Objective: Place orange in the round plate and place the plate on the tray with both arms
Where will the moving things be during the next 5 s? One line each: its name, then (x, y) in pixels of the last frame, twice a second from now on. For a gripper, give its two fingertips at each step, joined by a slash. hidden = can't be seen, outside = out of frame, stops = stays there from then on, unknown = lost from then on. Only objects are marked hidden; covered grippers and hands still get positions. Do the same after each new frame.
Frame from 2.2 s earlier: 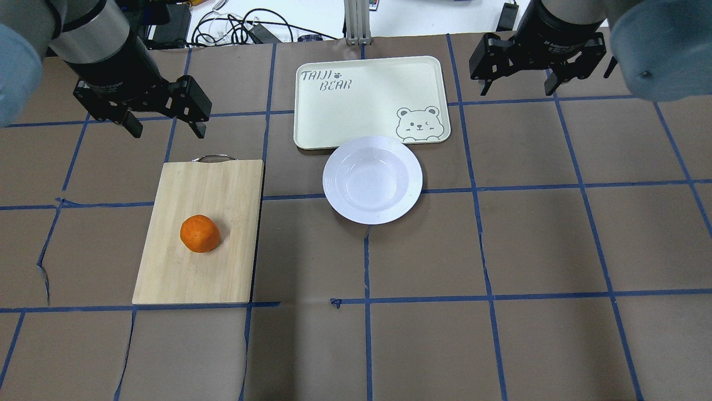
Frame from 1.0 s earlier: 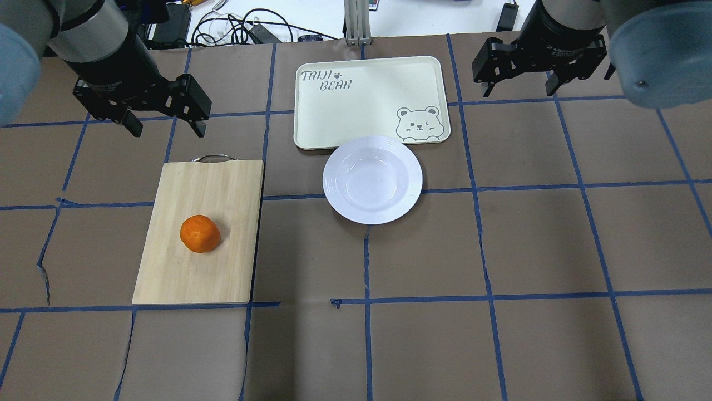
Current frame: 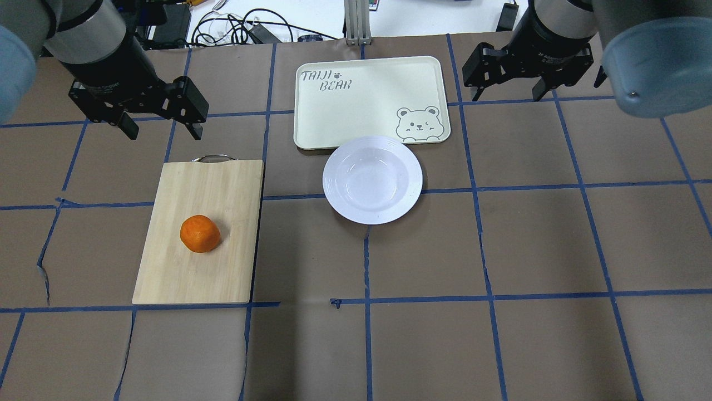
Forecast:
orange: (199, 234) (199, 234) (199, 234) (199, 234) (199, 234) (200, 232) (227, 216) (275, 189) (323, 163) (359, 159) (380, 173)
robot's left gripper: (132, 136)/(191, 135) (114, 154)/(173, 147) (137, 201)/(187, 184) (164, 236)/(206, 215) (174, 239)/(214, 219) (182, 241)/(216, 223) (186, 224)/(216, 209) (219, 175)/(246, 157) (300, 159)/(322, 137) (363, 168)/(380, 143) (363, 181)/(387, 152)
robot's right gripper: (477, 93)/(533, 94) (479, 100)/(536, 100) (482, 111)/(539, 110) (480, 117)/(538, 116) stops

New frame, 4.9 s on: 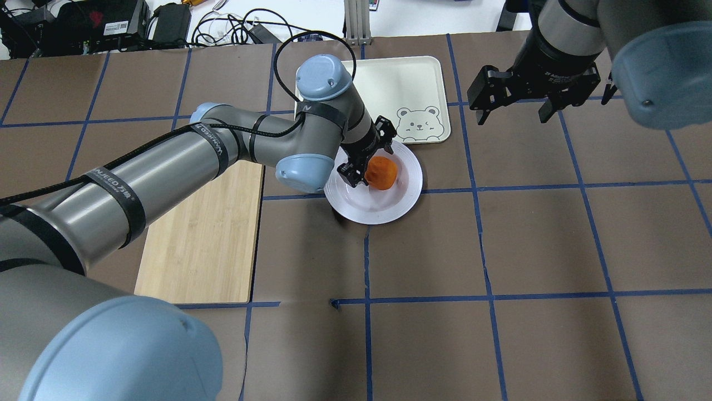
orange: (380, 173) (380, 173) (380, 173) (380, 173) (380, 173) (380, 173) (380, 173) (380, 173) (379, 172) (366, 167) (349, 158)
robot's left gripper: (367, 180)/(387, 155) (331, 165)/(361, 137) (264, 155)/(309, 140) (212, 162)/(269, 160) (191, 166)/(249, 163) (170, 154)/(227, 151) (170, 147)/(227, 143) stops
robot's right gripper: (482, 120)/(539, 119) (482, 120)/(539, 119) (467, 124)/(521, 126) (448, 125)/(495, 133) (419, 152)/(455, 162) (400, 166)/(428, 178) (396, 169)/(422, 182) (392, 174)/(416, 190) (390, 175)/(412, 192) (391, 179)/(404, 190) (393, 179)/(401, 186)

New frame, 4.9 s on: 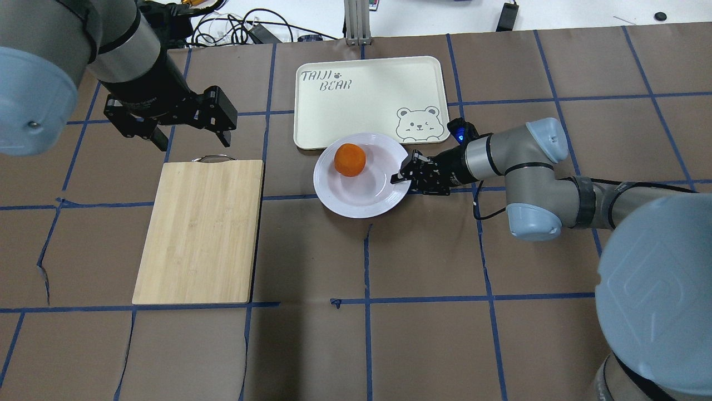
orange: (349, 159) (350, 155) (351, 150) (352, 120) (357, 96) (365, 83) (367, 87) (369, 87) (374, 87) stops
white round plate: (363, 175) (364, 169) (366, 163) (369, 132) (373, 107) (379, 92) (380, 96) (381, 96) stops
robot's right gripper: (393, 179)/(401, 186) (396, 180)/(398, 182) (398, 166)/(400, 168) (401, 131)/(403, 133) (404, 87)/(406, 89) (410, 89)/(412, 92) (410, 100)/(411, 102) (414, 99)/(421, 106) (440, 86)/(463, 107) (491, 92)/(529, 104) (508, 102)/(558, 112)

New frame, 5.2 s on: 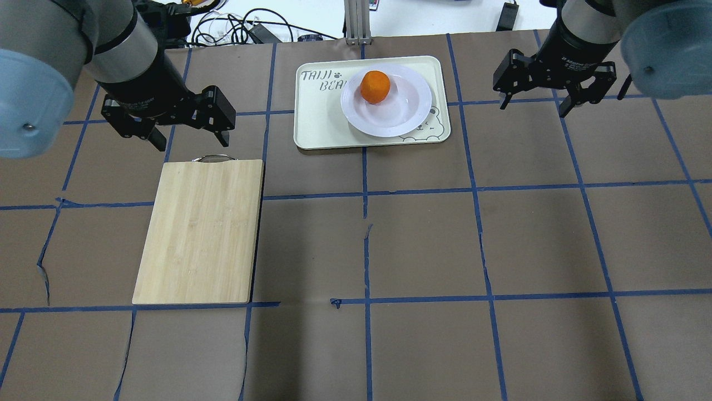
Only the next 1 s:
robot's right gripper: (505, 106)/(559, 114) (514, 105)/(576, 109) (506, 106)/(569, 108)

